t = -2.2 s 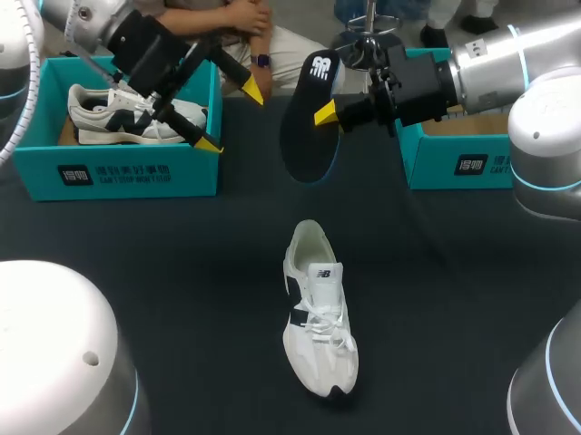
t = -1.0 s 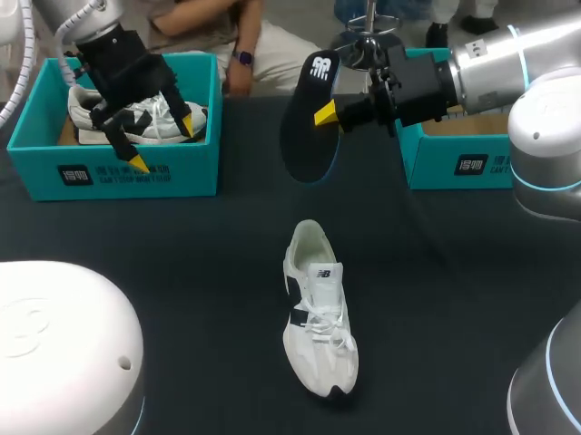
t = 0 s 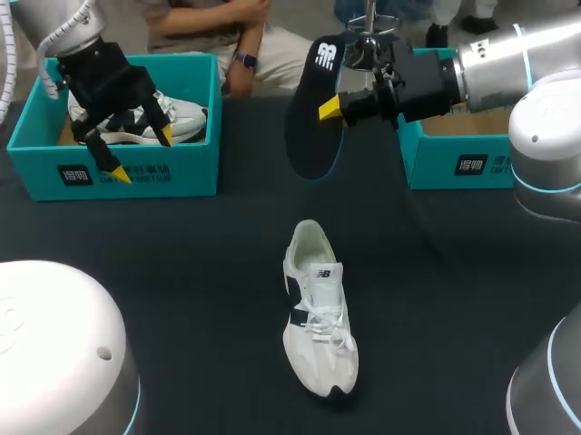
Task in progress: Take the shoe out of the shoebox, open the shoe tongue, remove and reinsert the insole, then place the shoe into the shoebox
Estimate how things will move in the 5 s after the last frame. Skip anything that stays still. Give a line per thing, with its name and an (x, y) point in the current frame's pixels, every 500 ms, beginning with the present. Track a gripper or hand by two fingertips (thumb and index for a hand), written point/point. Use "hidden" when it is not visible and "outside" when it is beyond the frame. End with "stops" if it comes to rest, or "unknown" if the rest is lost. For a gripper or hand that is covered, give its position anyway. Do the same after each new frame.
black insole: (317, 111) (329, 126) (330, 129) (329, 129) (310, 144) (302, 161) (300, 175) (298, 189) (299, 194) (304, 193) (307, 195)
right gripper: (320, 114)/(321, 118) (332, 133)/(333, 137) (332, 137)/(333, 140) (331, 136)/(332, 140) (313, 152)/(314, 155) (305, 172)/(306, 175) (303, 187)/(304, 190) (300, 201)/(301, 203) (302, 205)/(303, 208) (307, 203)/(307, 206) (310, 204)/(311, 207)

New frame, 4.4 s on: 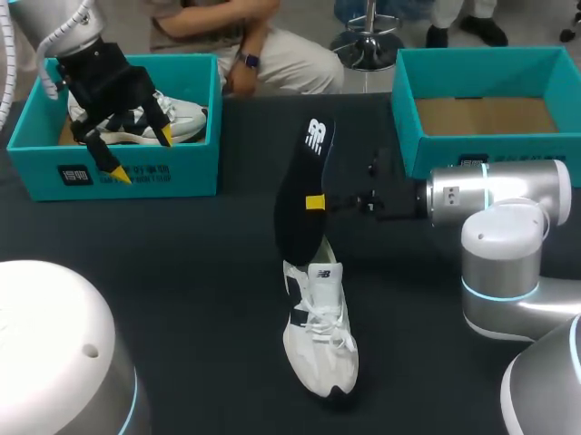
black insole: (303, 192) (307, 194) (310, 196) (312, 202) (313, 208) (312, 221) (311, 234) (310, 247) (311, 252) (312, 256) (313, 260)
right gripper: (306, 203)/(307, 206) (309, 204)/(310, 207) (313, 205)/(313, 207) (315, 210)/(316, 213) (317, 217)/(318, 220) (316, 230)/(317, 233) (314, 243)/(315, 246) (313, 256)/(314, 259) (313, 259)/(314, 262) stops

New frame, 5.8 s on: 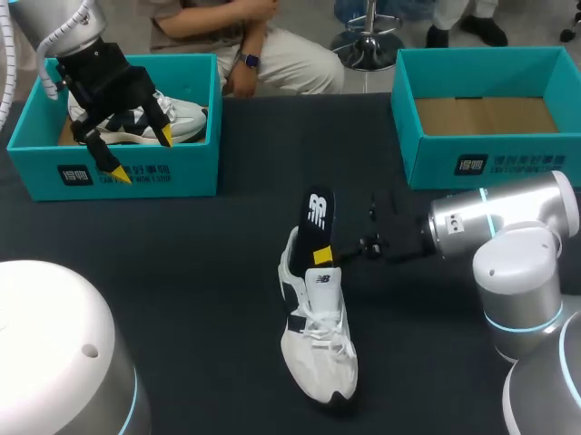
black insole: (313, 267) (313, 271) (313, 274) (312, 279) (311, 289) (311, 295) (311, 296) (311, 300) (310, 310) stops
right gripper: (315, 258)/(316, 263) (314, 254)/(316, 259) (314, 250)/(315, 254) (313, 249)/(315, 254) (311, 263)/(313, 266) (309, 268)/(311, 273) (310, 259)/(313, 266) (313, 256)/(315, 263) (311, 269)/(312, 271) (309, 270)/(313, 274) (309, 261)/(315, 269)

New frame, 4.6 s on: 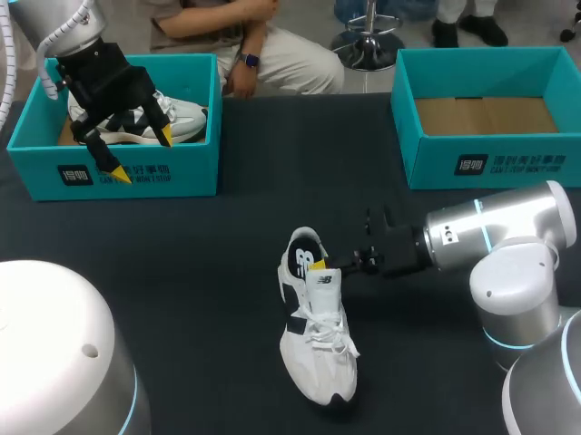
black insole: (312, 312) (313, 311) (313, 311) (313, 320) stops
right gripper: (309, 269)/(313, 274) (310, 259)/(315, 268) (314, 255)/(317, 264) (312, 268)/(314, 273) (311, 274)/(313, 277) (308, 257)/(314, 268) (310, 239)/(324, 249) (304, 234)/(333, 246) (298, 230)/(340, 243) (295, 232)/(341, 241) (299, 238)/(331, 241)

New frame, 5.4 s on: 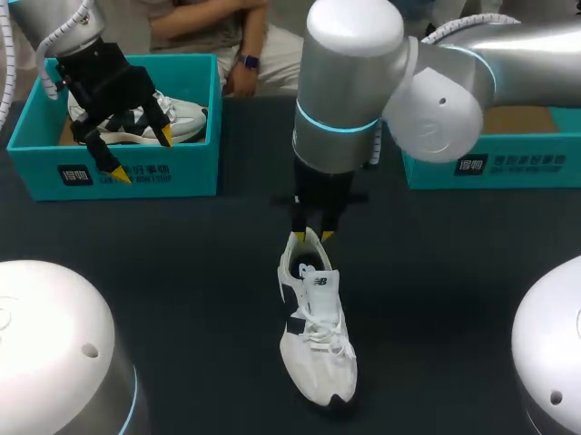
right gripper: (302, 242)/(322, 241) (308, 250)/(312, 250) (309, 266)/(312, 266) (309, 280)/(312, 280) (307, 289)/(310, 289) (305, 285)/(309, 285) (312, 277)/(315, 277) (314, 281)/(318, 281) (310, 285)/(322, 284) (302, 287)/(328, 285) (293, 291)/(334, 288)
human hand on the right: (256, 0)/(269, 1) (255, 3)/(270, 10) (253, 6)/(270, 17) stops

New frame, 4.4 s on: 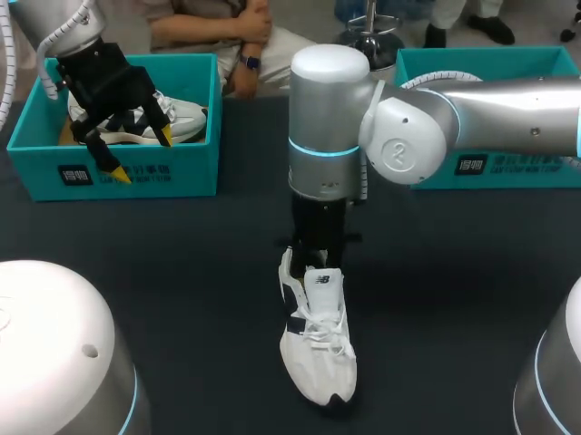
right gripper: (303, 286)/(327, 285) (295, 292)/(332, 288) (285, 290)/(340, 286) (291, 277)/(348, 273) (296, 265)/(355, 259) (302, 253)/(361, 247) (308, 246)/(362, 242) (325, 275)/(333, 274) (320, 285)/(324, 285) (317, 292)/(321, 292) (307, 285)/(313, 282)

